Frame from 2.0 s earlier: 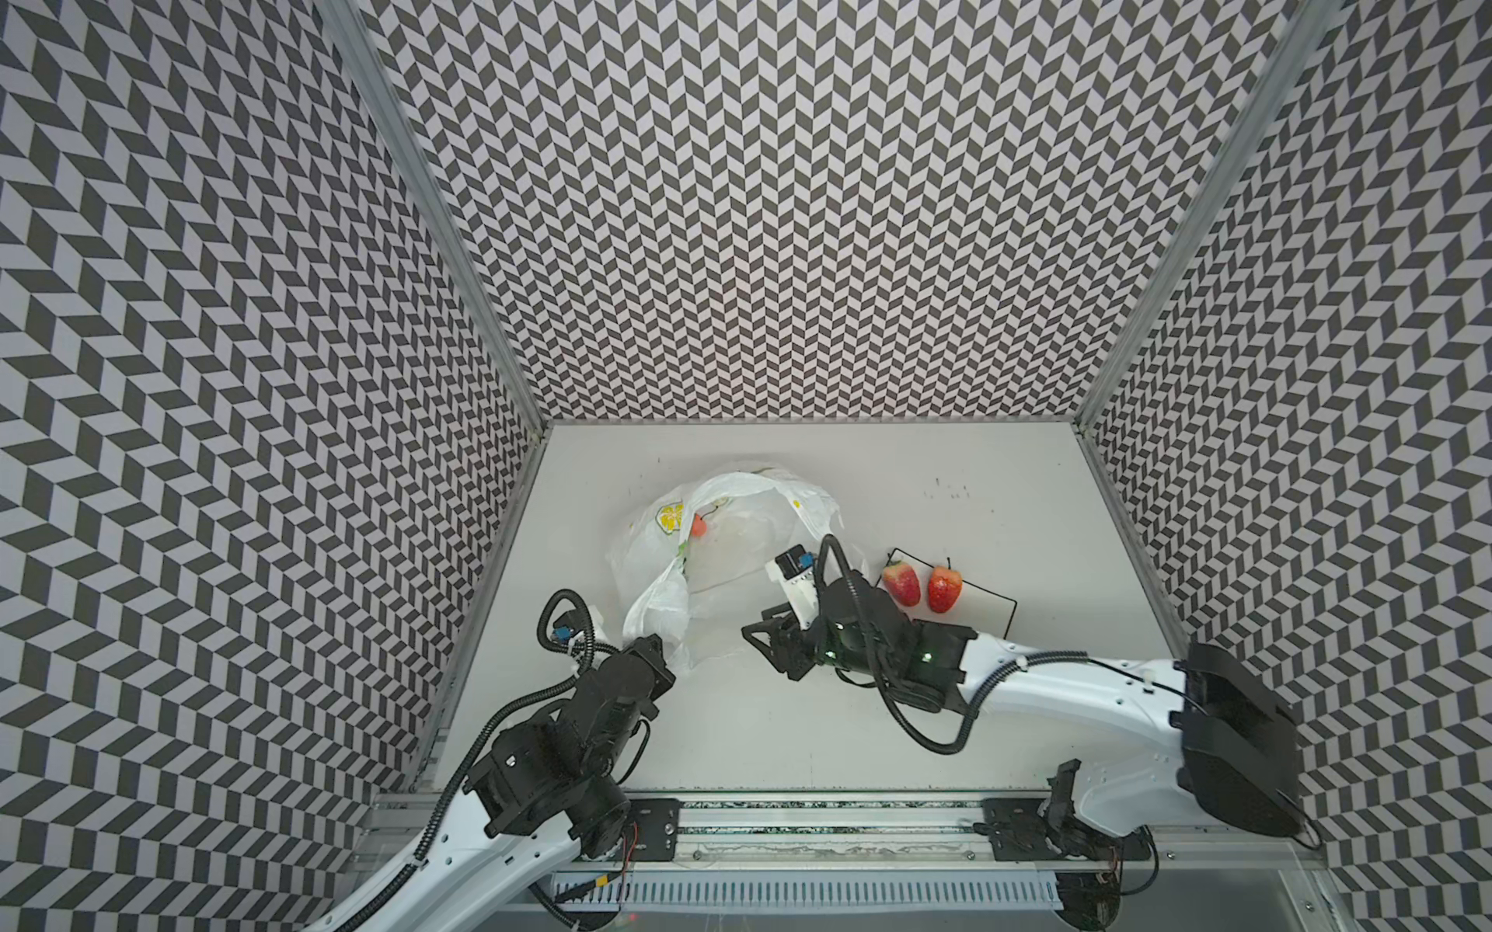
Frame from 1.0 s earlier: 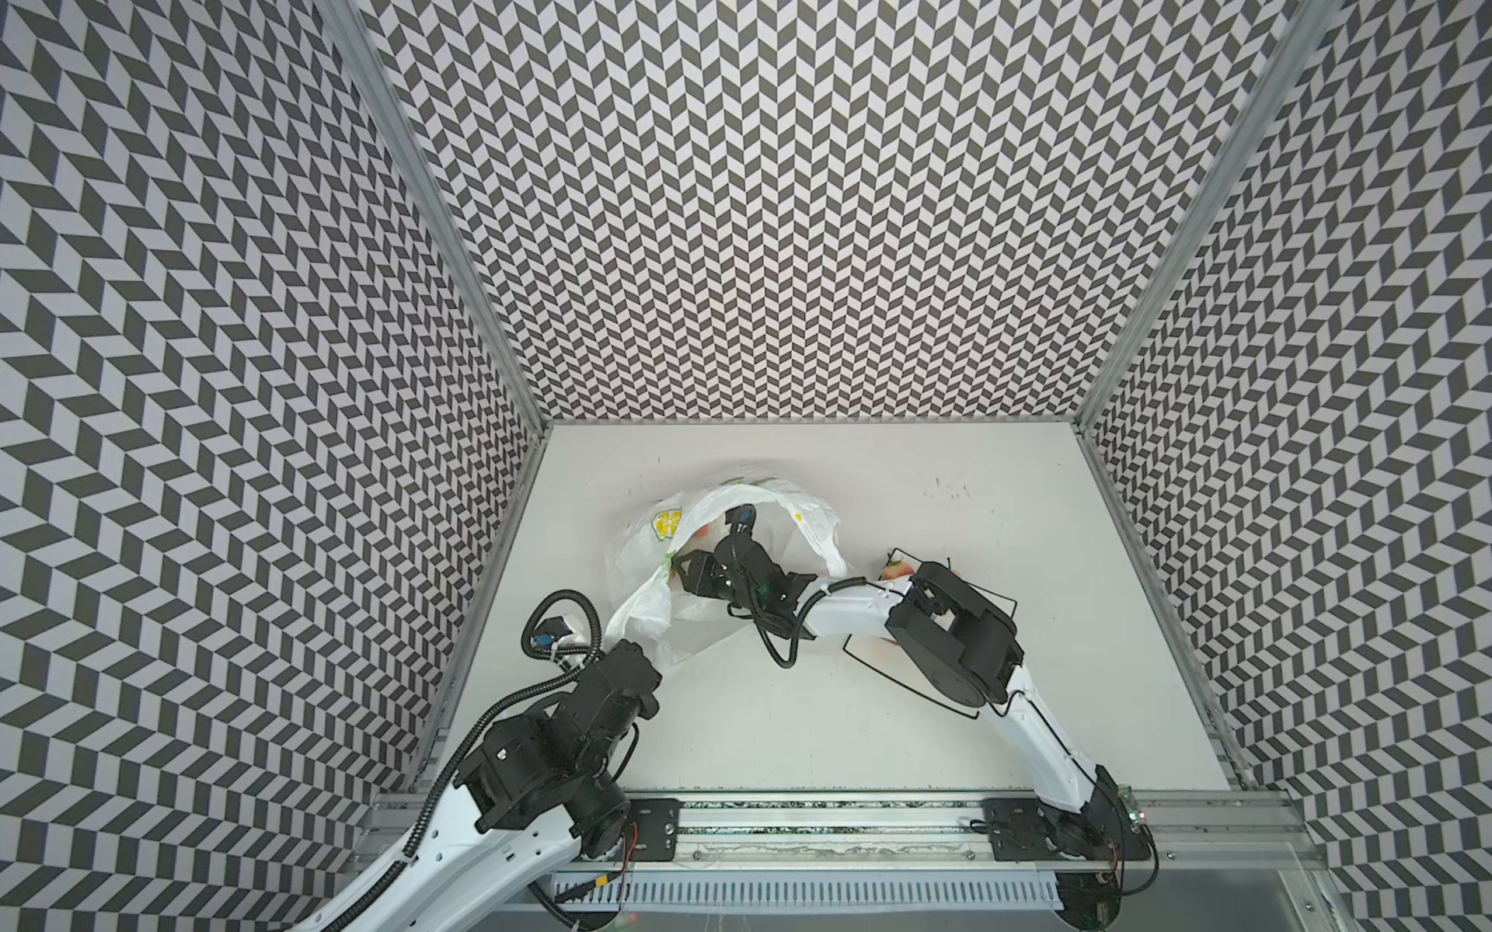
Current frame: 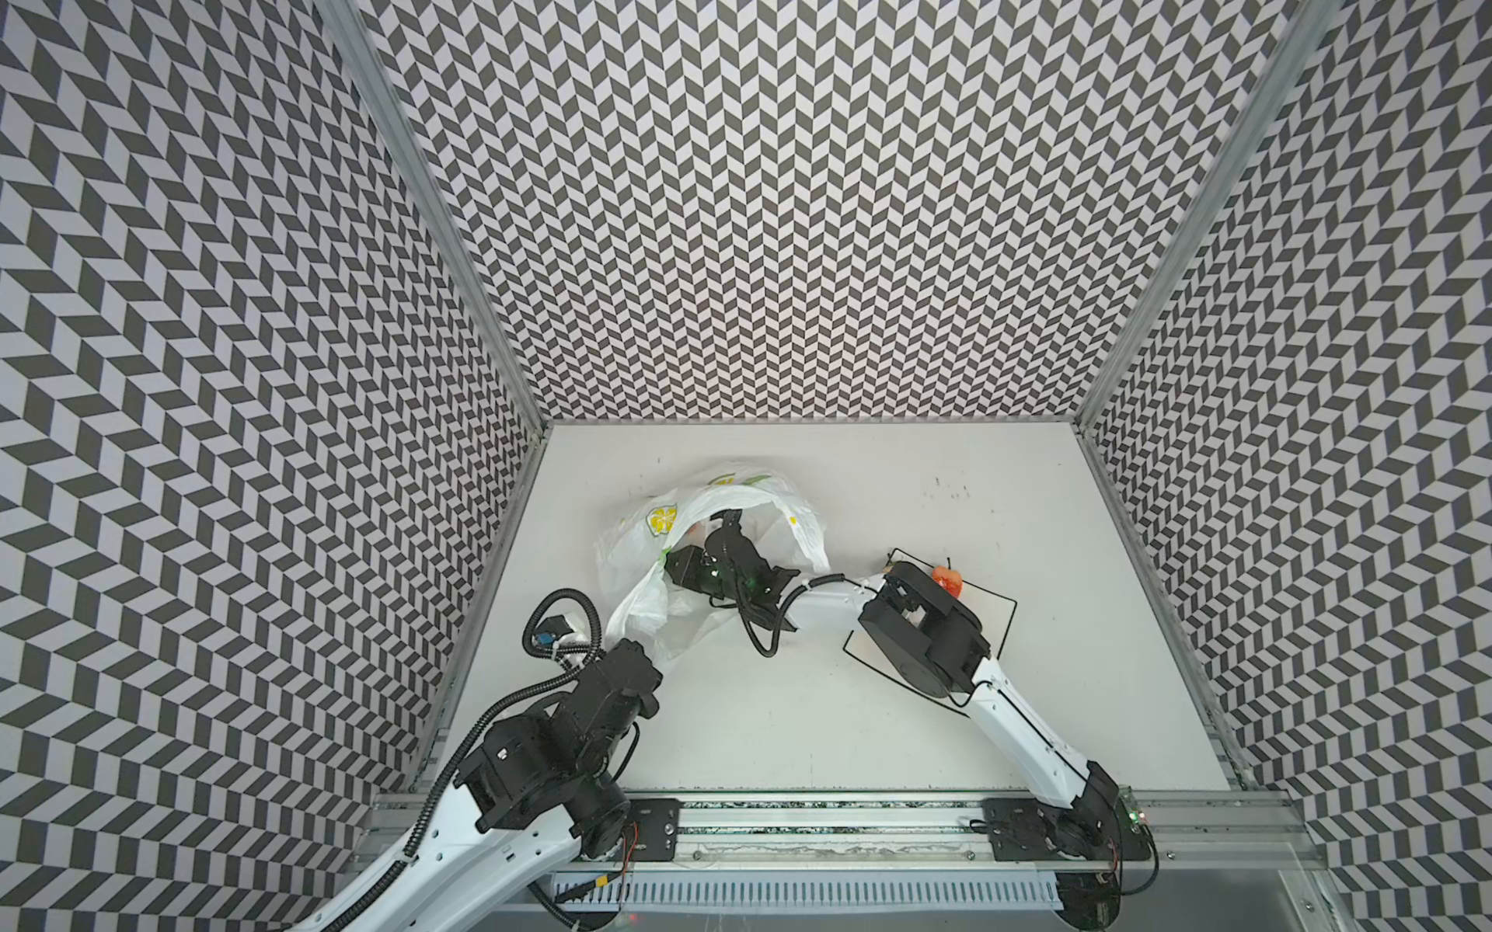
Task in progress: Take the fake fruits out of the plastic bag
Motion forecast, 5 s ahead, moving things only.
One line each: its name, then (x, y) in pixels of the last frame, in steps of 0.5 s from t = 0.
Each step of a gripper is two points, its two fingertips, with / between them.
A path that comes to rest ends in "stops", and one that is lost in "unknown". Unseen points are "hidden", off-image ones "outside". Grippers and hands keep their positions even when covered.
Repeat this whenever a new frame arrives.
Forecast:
red-yellow fake strawberry: hidden (685, 566) (695, 576) (718, 596) (733, 597) (820, 607) (911, 624) (961, 622) (957, 617) (954, 627) hidden
robot's left gripper: (639, 647)/(639, 647) (643, 646)/(643, 646) (644, 642)/(644, 642) (647, 638)/(648, 638) (657, 636)/(657, 636) (667, 627)/(667, 627) stops
robot's right gripper: (663, 557)/(669, 559) (676, 568)/(678, 569) (701, 575)/(703, 575) (715, 584)/(717, 584) (728, 580)/(730, 580) (815, 587)/(817, 587) (924, 607)/(927, 607) (975, 615)/(977, 616) (977, 608)/(983, 612) (964, 597)/(997, 617) (931, 552)/(959, 557)

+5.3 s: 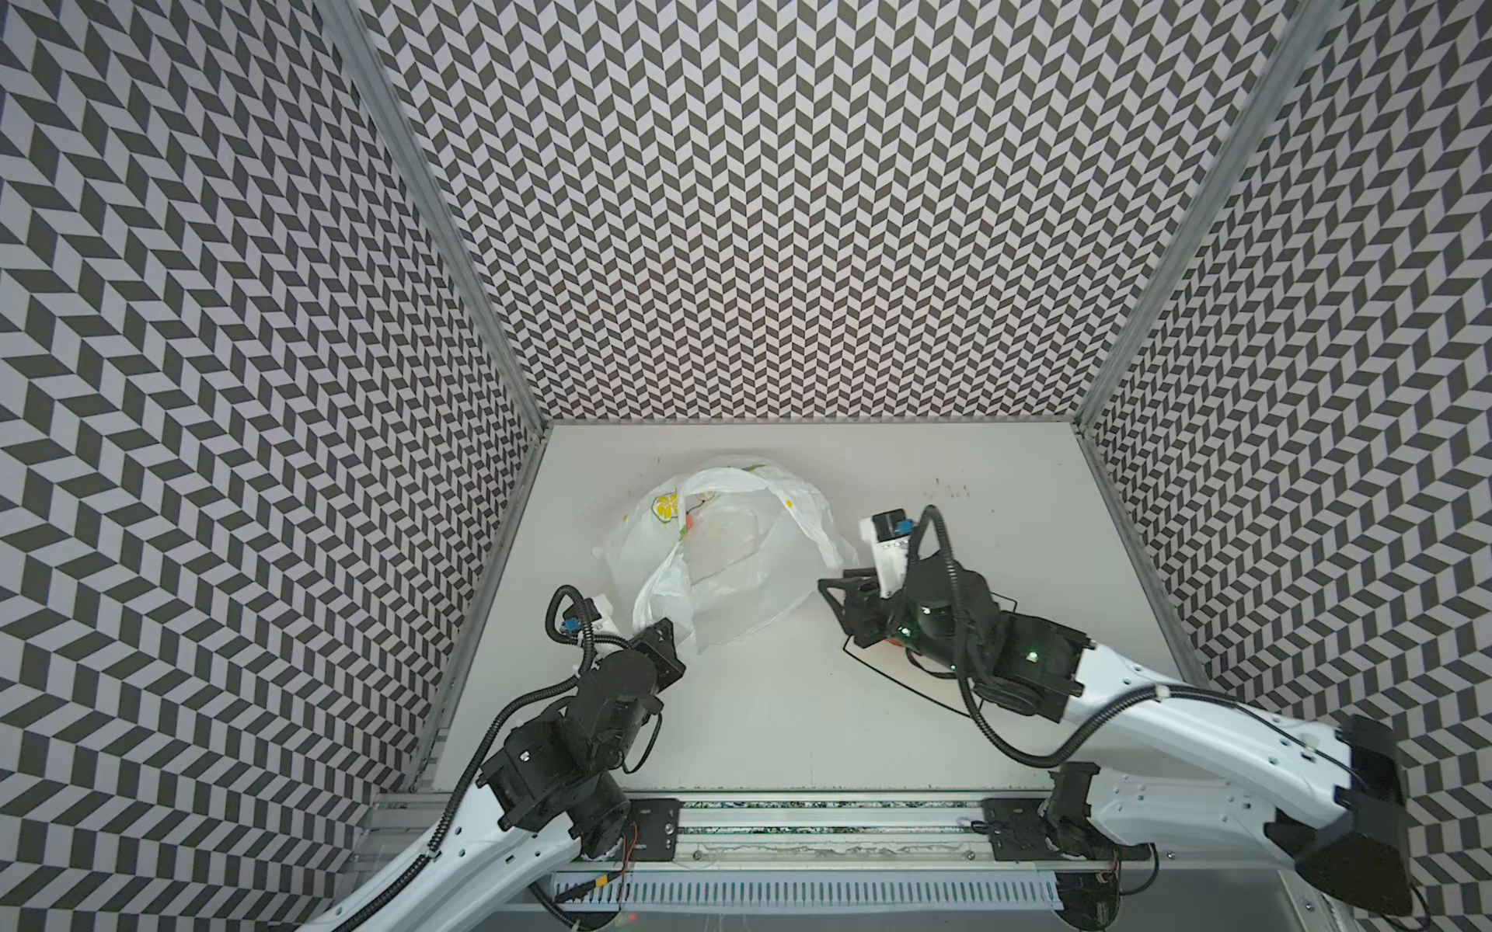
white plastic bag: (725, 555) (724, 555) (723, 553) (723, 551) (723, 549) (721, 541) (715, 543) (729, 556) (738, 552) (748, 552) (760, 553)
green fake pear: hidden hidden hidden hidden hidden hidden hidden hidden hidden (733, 592) (788, 600)
robot's left gripper: (668, 623)/(669, 623) (657, 631)/(657, 630) (653, 651)/(653, 651) (658, 653)/(659, 653) (668, 643)/(668, 642) (699, 634)/(700, 634) (705, 633)/(705, 633) (681, 627)/(682, 627) stops
robot's right gripper: (820, 583)/(843, 574) (705, 588)/(732, 585) (684, 549)/(710, 557) (653, 534)/(678, 546) (637, 519)/(662, 540) (629, 513)/(654, 540) (634, 527)/(649, 544) (663, 550)/(679, 564) (687, 556)/(705, 567) (715, 565)/(735, 572) (781, 573)/(800, 577)

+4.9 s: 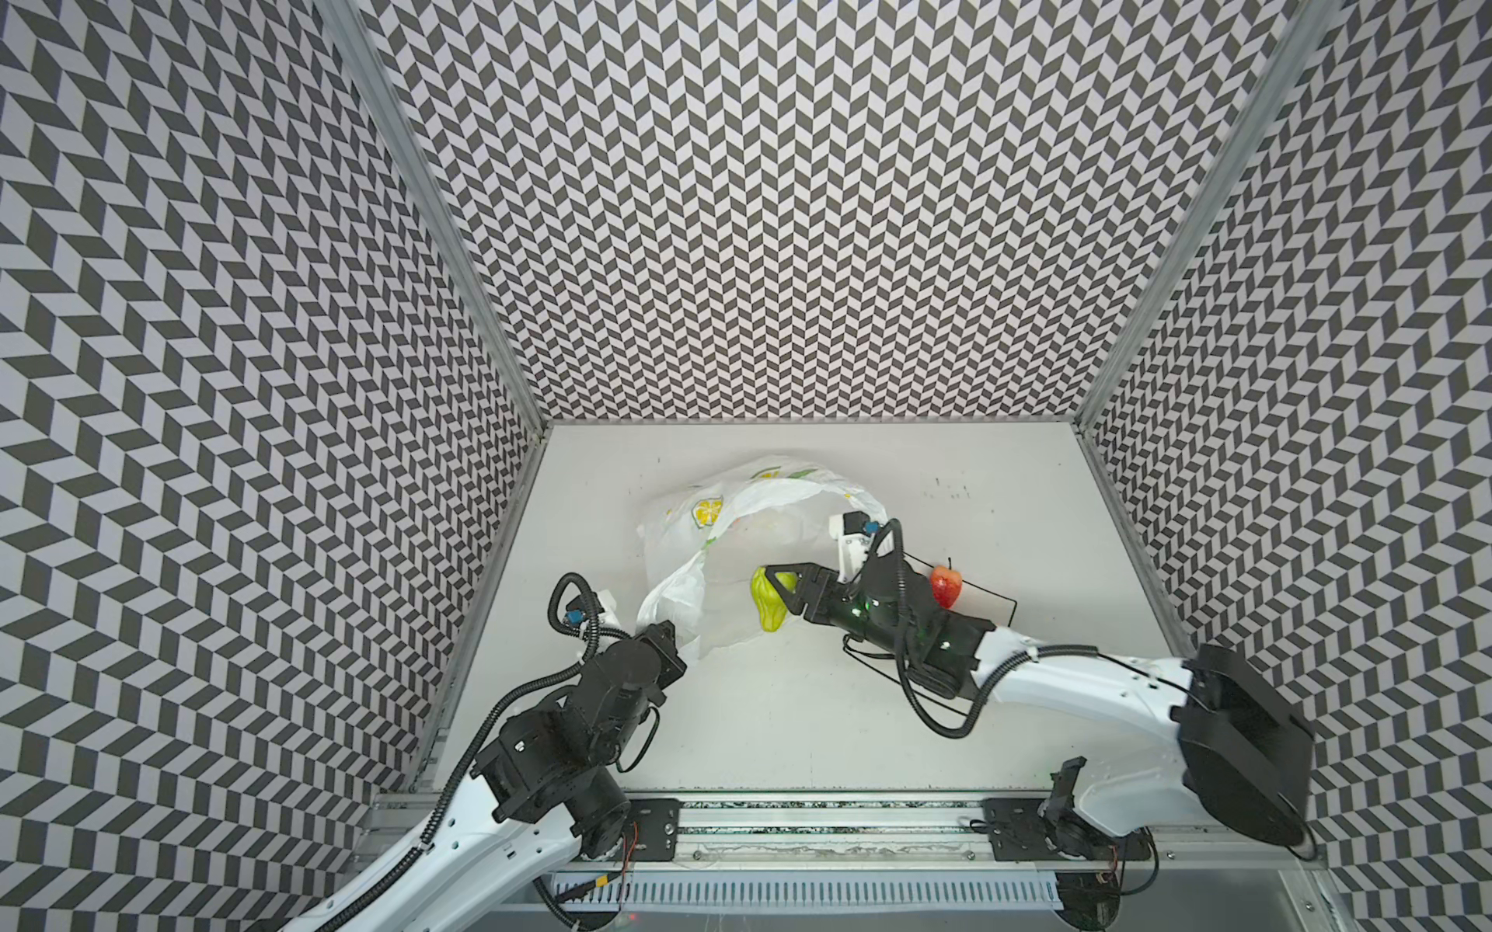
green fake pear: (772, 599) (893, 610) (939, 654) (951, 683) (956, 683) (958, 683) hidden (958, 683) stops
robot's right gripper: (768, 572)/(788, 576) (895, 585)/(913, 595) (945, 627)/(966, 643) (956, 658)/(976, 679) (963, 640)/(1001, 682) (931, 570)/(960, 570) (747, 629)/(774, 608) (734, 577)/(760, 580) (735, 533)/(756, 553) (739, 500)/(757, 522) (730, 494)/(746, 514)

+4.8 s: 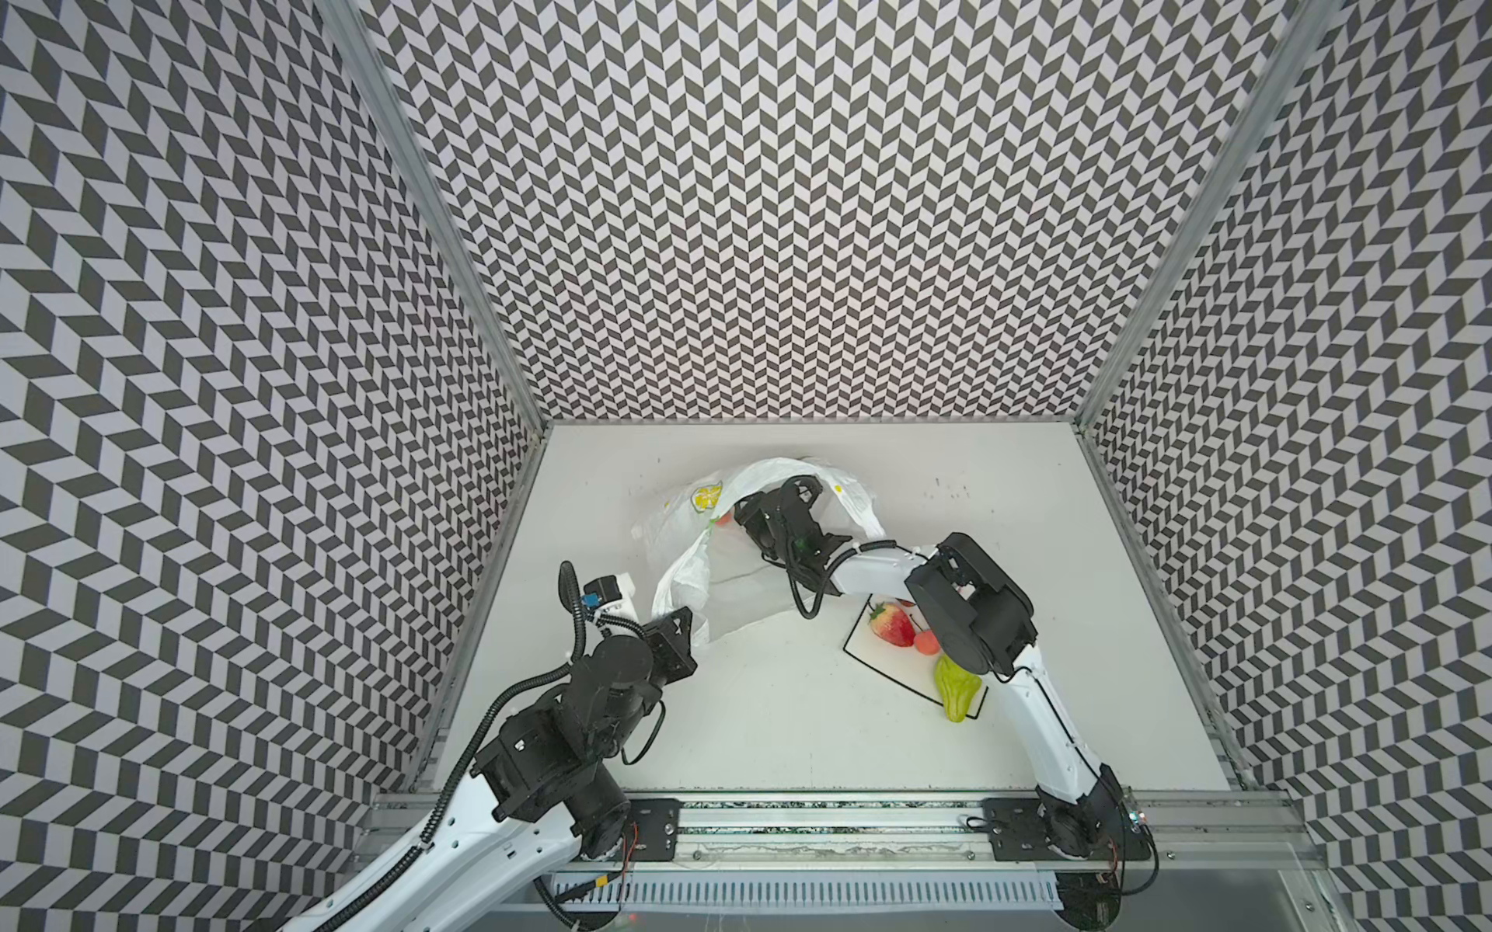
small round orange-red fruit: (725, 520) hidden hidden hidden hidden hidden hidden hidden (720, 559) (742, 562) (790, 582)
robot's left gripper: (689, 611)/(689, 611) (706, 613)/(707, 613) (726, 617)/(726, 617) (708, 658)/(708, 658) (696, 657)/(696, 656) (692, 650)/(692, 650) (690, 645)/(691, 644) (692, 635)/(693, 635) (688, 630)/(688, 630) stops
robot's right gripper: (737, 498)/(754, 519) (718, 491)/(732, 510) (713, 503)/(730, 522) (704, 534)/(731, 545) (703, 544)/(730, 550) (700, 546)/(723, 546) (700, 550)/(715, 548) (706, 560)/(719, 558) (701, 556)/(713, 555) (728, 561)/(740, 560) (791, 592)/(803, 589)

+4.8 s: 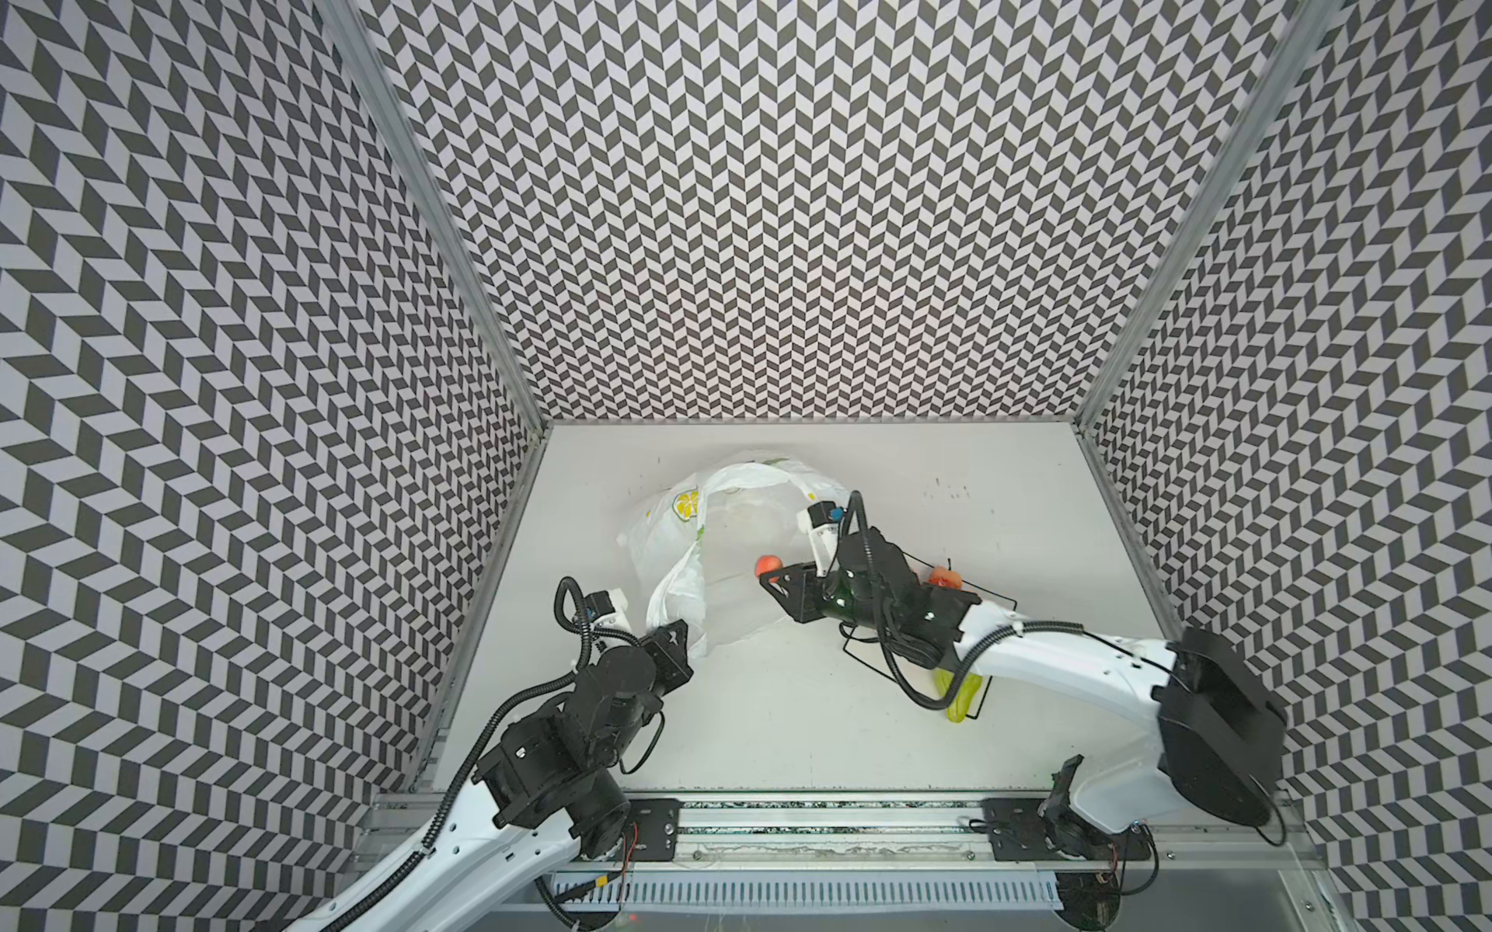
white plastic bag: (737, 550) (740, 549) (743, 548) (744, 548) (744, 546) (738, 552) (737, 553) (779, 509) (803, 486) stops
small round orange-red fruit: (769, 569) (830, 610) (892, 651) hidden (909, 664) stops
robot's left gripper: (684, 624)/(685, 624) (687, 620)/(687, 620) (688, 618)/(688, 618) (685, 619)/(686, 619) (681, 621)/(681, 621) (636, 637)/(637, 637) (645, 621)/(646, 620) (718, 571)/(726, 565) (612, 564)/(660, 528) (557, 565)/(614, 540) (584, 557)/(641, 547)
robot's right gripper: (761, 581)/(773, 578) (871, 619)/(884, 617) (892, 666)/(907, 665) (894, 673)/(915, 672) (891, 649)/(922, 650) (859, 607)/(901, 596) (860, 596)/(903, 587) (936, 538)/(979, 551) (1025, 534)/(1068, 566) (1014, 542)/(1067, 561) (985, 541)/(1040, 544)

